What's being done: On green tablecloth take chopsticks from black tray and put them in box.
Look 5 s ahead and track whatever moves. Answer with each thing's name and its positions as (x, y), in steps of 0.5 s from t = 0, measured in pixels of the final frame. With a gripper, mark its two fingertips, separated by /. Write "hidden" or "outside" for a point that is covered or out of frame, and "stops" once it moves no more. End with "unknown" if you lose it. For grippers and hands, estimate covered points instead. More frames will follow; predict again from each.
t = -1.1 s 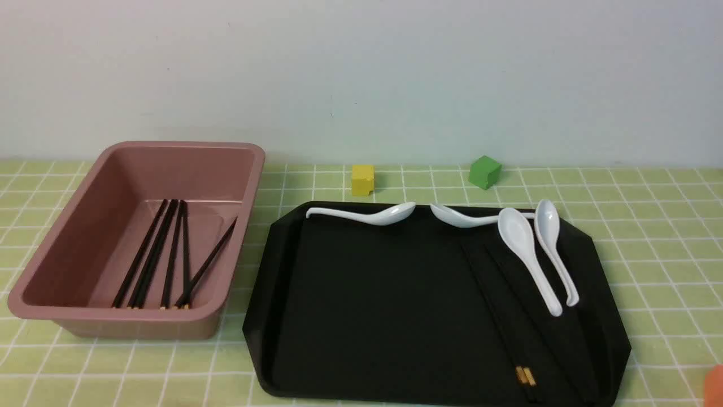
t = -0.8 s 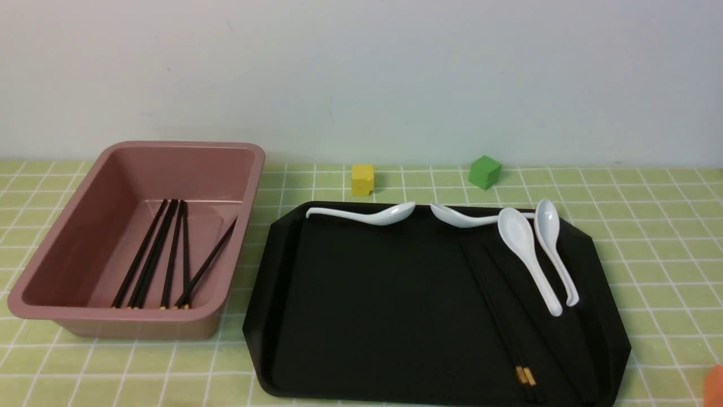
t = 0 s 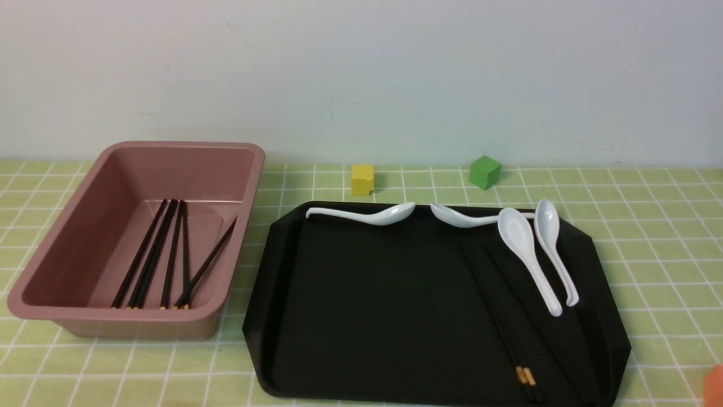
black chopstick with gold band: (495, 318) (495, 318) (495, 318) (495, 318) (495, 318) (495, 318) (495, 318) (495, 318) (491, 317) (481, 316) (333, 233)
black chopstick with gold band: (502, 318) (502, 318) (502, 318) (502, 318) (502, 318) (502, 318) (502, 318) (502, 318) (498, 317) (487, 316) (339, 233)
robot's right gripper: outside outside outside outside outside outside (604, 374)/(605, 374) (513, 328)/(517, 328) (501, 337)/(530, 332) (499, 341)/(511, 339) (357, 221)/(367, 222)

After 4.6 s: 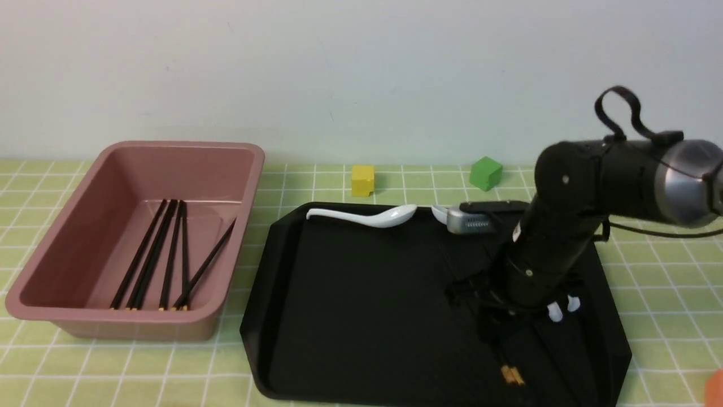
black chopstick with gold band: (478, 315) (280, 203) (154, 185) (144, 260) stops
black chopstick with gold band: (485, 315) (286, 204) (175, 183) (190, 251) stops
robot's right gripper: (485, 334)/(497, 333) (281, 176)/(291, 177) (141, 207)/(165, 204) (243, 179)/(245, 178) (517, 68)/(517, 68) (702, 236)/(703, 236) outside outside outside outside outside

